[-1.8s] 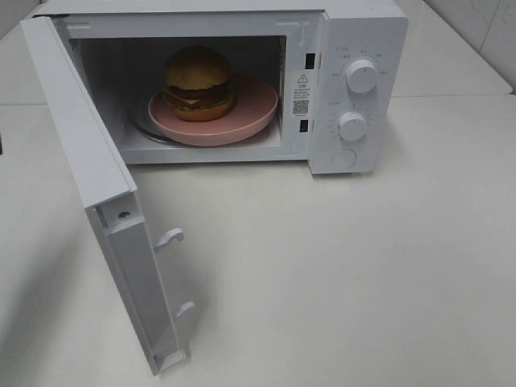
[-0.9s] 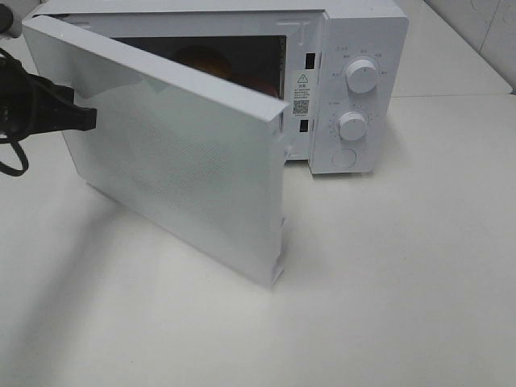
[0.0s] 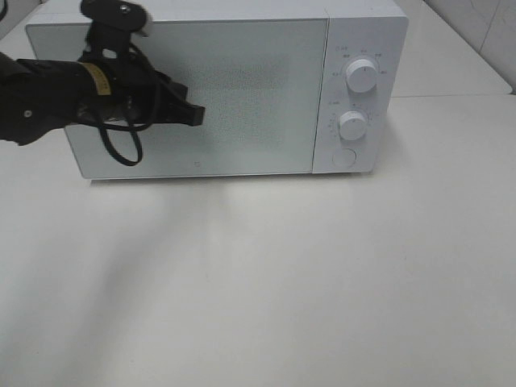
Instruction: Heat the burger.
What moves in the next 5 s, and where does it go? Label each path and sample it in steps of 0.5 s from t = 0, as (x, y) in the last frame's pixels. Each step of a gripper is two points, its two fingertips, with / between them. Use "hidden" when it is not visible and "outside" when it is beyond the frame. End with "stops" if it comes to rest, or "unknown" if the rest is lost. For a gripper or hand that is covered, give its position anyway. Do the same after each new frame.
left gripper: (185, 90)/(178, 85) (268, 80)/(261, 75) (235, 112)/(229, 109) (152, 129)/(146, 127) (77, 123)/(70, 122) outside outside outside outside outside outside

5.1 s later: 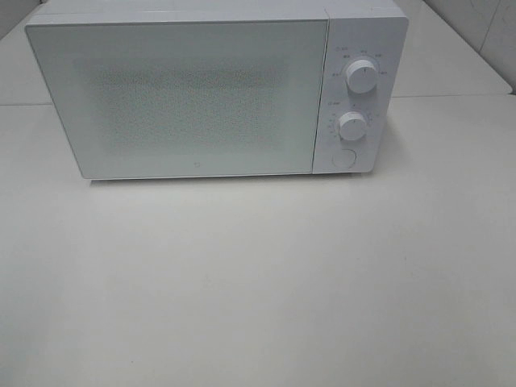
right gripper: outside outside outside outside (511, 45)/(514, 44) (449, 98)/(502, 94) (386, 128)/(440, 120) (360, 107)/(414, 104) (350, 117)/(402, 113) (340, 126)/(390, 123) (336, 146)/(384, 142)

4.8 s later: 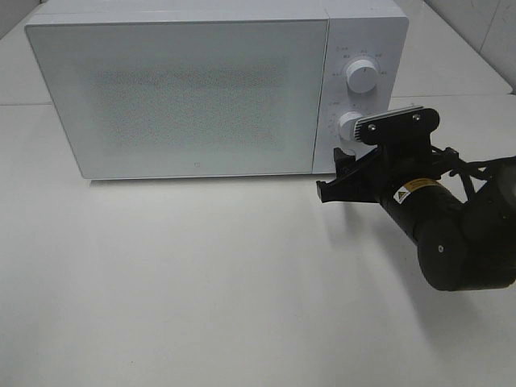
right gripper: (337, 152)/(385, 148) (334, 138)/(382, 135) (333, 130)/(380, 128) (333, 126)/(380, 124) (332, 122)/(379, 121) (332, 121)/(378, 120) (334, 121)/(373, 121) (339, 121)/(366, 125) (341, 119)/(364, 130) (345, 116)/(360, 136) (354, 112)/(352, 141)

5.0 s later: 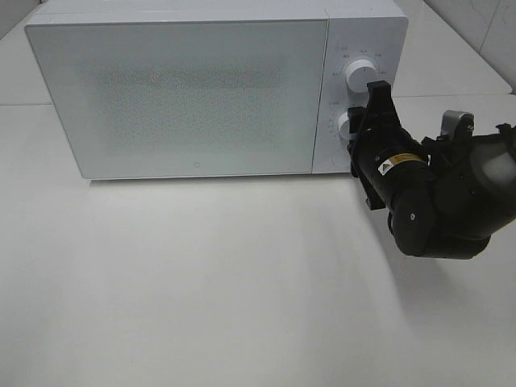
right gripper: (354, 112)/(352, 141) (353, 113)/(350, 143) (352, 114)/(347, 145) (345, 115)/(350, 147) (319, 129)/(341, 143) (293, 144)/(332, 139) (308, 164)/(338, 181) (354, 171)/(396, 182) (420, 181)/(478, 175) (463, 207)/(514, 203) outside

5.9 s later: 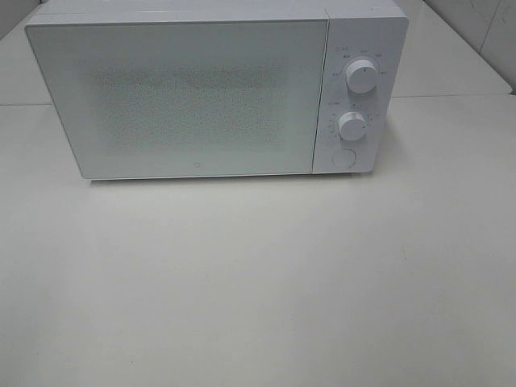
right gripper: outside outside outside outside outside outside outside outside (385, 152)/(390, 157) (376, 148)/(380, 154) (367, 144)/(370, 150)

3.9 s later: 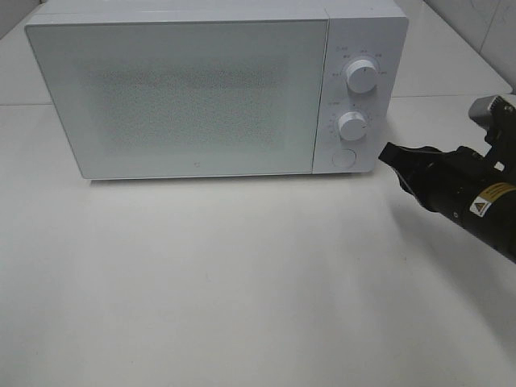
white microwave door: (184, 97) (184, 97) (184, 97) (184, 97) (184, 97) (184, 97) (184, 97) (184, 97) (181, 120) (149, 156) (117, 183)
right gripper: (387, 153)/(392, 158) (378, 149)/(382, 154) (369, 145)/(372, 151) (360, 141)/(362, 147) (330, 159)/(332, 164) (339, 154)/(341, 159) (338, 155)/(339, 160) (336, 156)/(338, 161) (335, 156)/(336, 161) (342, 150)/(343, 155) (351, 147)/(352, 151)

